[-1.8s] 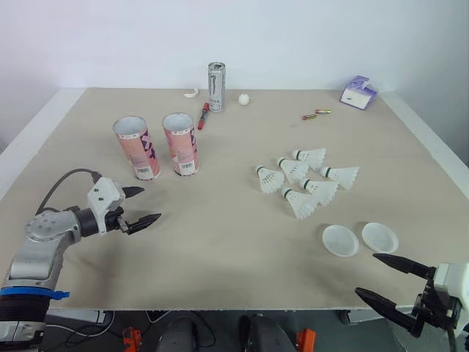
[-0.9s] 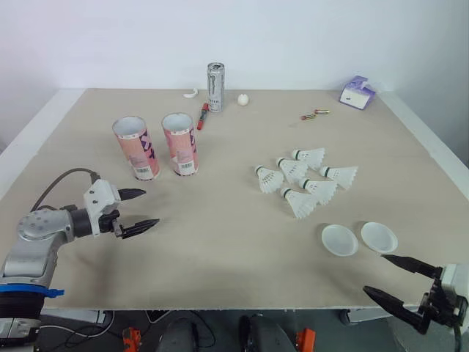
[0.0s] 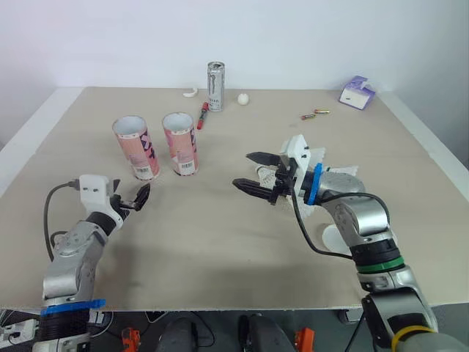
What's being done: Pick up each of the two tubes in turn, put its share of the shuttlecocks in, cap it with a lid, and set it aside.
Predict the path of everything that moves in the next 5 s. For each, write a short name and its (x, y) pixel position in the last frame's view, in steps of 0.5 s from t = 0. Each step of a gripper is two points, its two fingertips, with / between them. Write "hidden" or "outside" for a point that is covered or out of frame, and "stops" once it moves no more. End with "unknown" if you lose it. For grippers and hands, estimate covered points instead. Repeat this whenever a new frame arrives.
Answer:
pink shuttlecock tube: (137, 148) (137, 148) (136, 147) (138, 145) (140, 143) (152, 165) (172, 188) (219, 213) (229, 210) stops
left gripper: (119, 179)/(149, 183) (128, 169)/(156, 173) (125, 164)/(155, 167) (133, 161)/(162, 164) (135, 158)/(162, 161) (148, 175)/(170, 187) (168, 194)/(183, 214) (210, 218)/(212, 241) (215, 216)/(218, 239) stops
right gripper: (245, 155)/(232, 182) (237, 158)/(225, 185) (236, 158)/(224, 185) (236, 156)/(224, 183) (236, 156)/(224, 183) (245, 167)/(232, 196) (256, 182)/(243, 214) (277, 208)/(263, 240) (317, 209)/(292, 219) (307, 203)/(278, 205) (304, 202)/(288, 206)

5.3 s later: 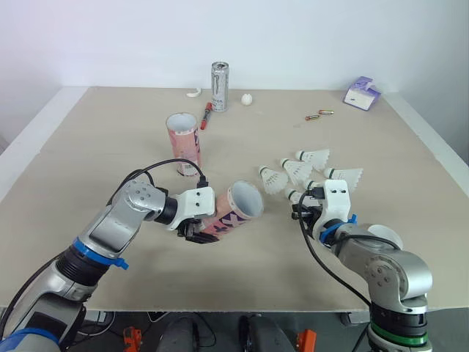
pink shuttlecock tube: (232, 210) (232, 208) (234, 206) (234, 206) (232, 206) (228, 206) (224, 207) (222, 208) stops
white shuttlecock: (303, 203) (317, 164) (285, 180) (258, 191) (240, 198) (236, 198) (232, 199) (229, 200) stops
white shuttlecock: (274, 180) (274, 180) (274, 180) (274, 180) (273, 180) (269, 179) (266, 179) (263, 178) (260, 177) (258, 176) (269, 137)
white shuttlecock: (320, 190) (320, 190) (320, 190) hidden hidden hidden (314, 188) (313, 187) (311, 186) (310, 186) hidden
white plastic lid: hidden (346, 242) (346, 242) (346, 242) (346, 242) hidden hidden hidden hidden (331, 235) (335, 237)
left gripper: (218, 216)/(220, 240) (218, 215)/(221, 238) (220, 213)/(223, 237) (220, 213)/(223, 237) (218, 213)/(222, 237) (215, 214)/(218, 237) (211, 214)/(215, 237) stops
right gripper: (303, 202)/(295, 206) (311, 175)/(305, 177) (284, 189)/(281, 196) (269, 166)/(264, 199) (261, 156)/(252, 199) (265, 165)/(250, 191) (269, 175)/(247, 183) (267, 177)/(245, 180) (259, 176)/(245, 179) (252, 174)/(244, 178) (262, 141)/(257, 143)

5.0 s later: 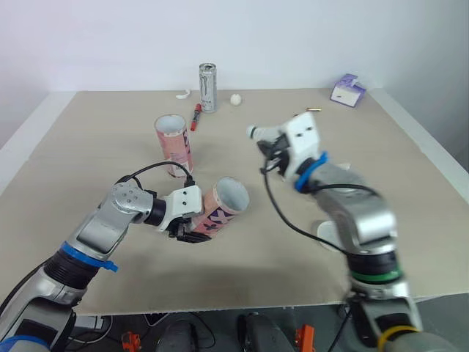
pink shuttlecock tube: (221, 208) (223, 206) (225, 204) (225, 204) (225, 204) (225, 204) (224, 204) (226, 204) stops
white shuttlecock: (269, 137) (258, 155) (247, 172) (253, 174) (234, 192) (232, 195) (232, 195) (232, 195) (234, 196) stops
white shuttlecock: hidden hidden hidden hidden hidden (318, 188) (318, 188) (318, 188) (320, 188) (328, 183) (271, 165)
white plastic lid: (335, 237) (337, 237) (339, 238) (339, 238) (339, 238) (339, 238) (339, 238) (339, 238) (339, 238) (344, 239) (344, 239)
right gripper: (262, 141)/(257, 143) (256, 162)/(252, 166) (251, 183)/(246, 189) (256, 183)/(252, 189) (254, 171)/(253, 193) (314, 146)/(291, 176) (340, 184)/(313, 192) (325, 189)/(300, 197) (311, 187)/(305, 188) (322, 184)/(317, 186) (270, 180)/(266, 183)

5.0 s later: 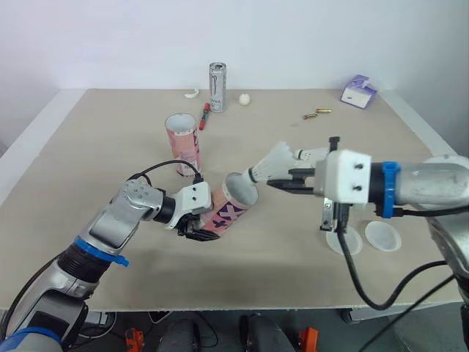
pink shuttlecock tube: (229, 204) (229, 204) (230, 204) (231, 206) (232, 206) (232, 206) (236, 203) (243, 206) (250, 214) (255, 218) (255, 218)
white shuttlecock: (271, 165) (252, 180) (238, 194) (239, 196) hidden (241, 196) (242, 193) (247, 196) (253, 203) (257, 207) (257, 207)
white plastic lid: (344, 239) (344, 239) (344, 239) (344, 239) (344, 239) (344, 239) (351, 242) (355, 243) stops
left gripper: (217, 213)/(221, 237) (217, 213)/(221, 237) (217, 213)/(221, 237) (218, 213)/(221, 236) (219, 213)/(223, 236) (220, 213)/(223, 236) (228, 211)/(232, 235) (240, 214)/(244, 238) (252, 221)/(256, 245) (259, 224)/(263, 249) (259, 224)/(263, 248)
right gripper: (270, 180)/(266, 183) (257, 177)/(258, 198) (256, 158)/(259, 196) (256, 161)/(254, 182) (234, 198)/(234, 202) (232, 196)/(233, 200) (263, 178)/(264, 182) (303, 179)/(302, 191) (336, 195)/(333, 219) (356, 208)/(351, 235) (353, 215)/(350, 234)

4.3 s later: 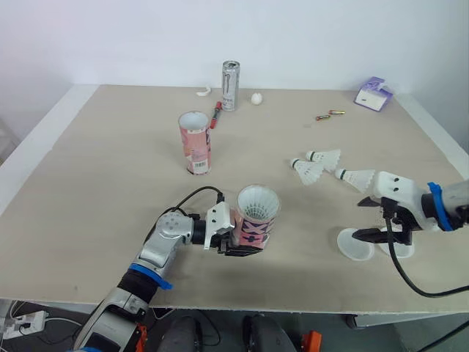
pink shuttlecock tube: (255, 219) (255, 218) (255, 218) (255, 217) (256, 210) (257, 207) stops
white plastic lid: (355, 243) (355, 243) (355, 243) (355, 243) (322, 193) (273, 187) (261, 188) stops
left gripper: (259, 224)/(263, 249) (259, 224)/(263, 249) (259, 223)/(263, 248) (259, 223)/(262, 247) (259, 216)/(262, 241) stops
right gripper: (357, 205)/(352, 235) (354, 212)/(351, 234) (352, 220)/(350, 233) (349, 227)/(349, 232) (315, 172)/(314, 177) (262, 166)/(263, 171) (248, 171)/(249, 175) (248, 172)/(249, 177) (250, 173)/(252, 178) (250, 169)/(254, 178) (250, 165)/(255, 178)

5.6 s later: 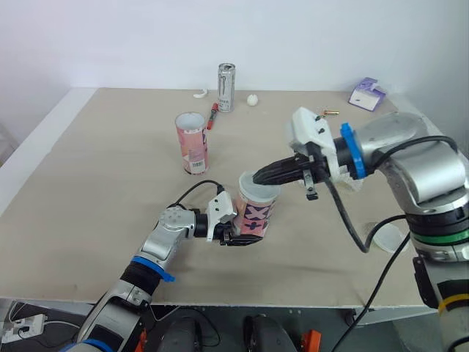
pink shuttlecock tube: (256, 206) (253, 207) (252, 208) (251, 209) (248, 210) (246, 211) (242, 213) (239, 215) (237, 215) (275, 207) (373, 187)
white plastic lid: (259, 186) (257, 188) (255, 190) (254, 191) (251, 192) (249, 194) (245, 196) (241, 198) (238, 199) (281, 191) (392, 168)
left gripper: (259, 213)/(263, 238) (258, 214)/(261, 239) (256, 215)/(260, 239) (256, 216)/(259, 240) (249, 211)/(253, 242) (236, 211)/(240, 245) (224, 211)/(228, 247) (220, 212)/(223, 248) (218, 213)/(222, 249) (219, 214)/(223, 250) (225, 213)/(228, 249)
right gripper: (253, 177)/(254, 181) (250, 184)/(251, 188) (266, 172)/(267, 176) (309, 132)/(310, 136) (298, 186)/(293, 211) (275, 212)/(270, 246) (251, 214)/(247, 249) (238, 215)/(233, 248) (229, 217)/(223, 246) (260, 210)/(251, 232) (352, 189)/(336, 201)

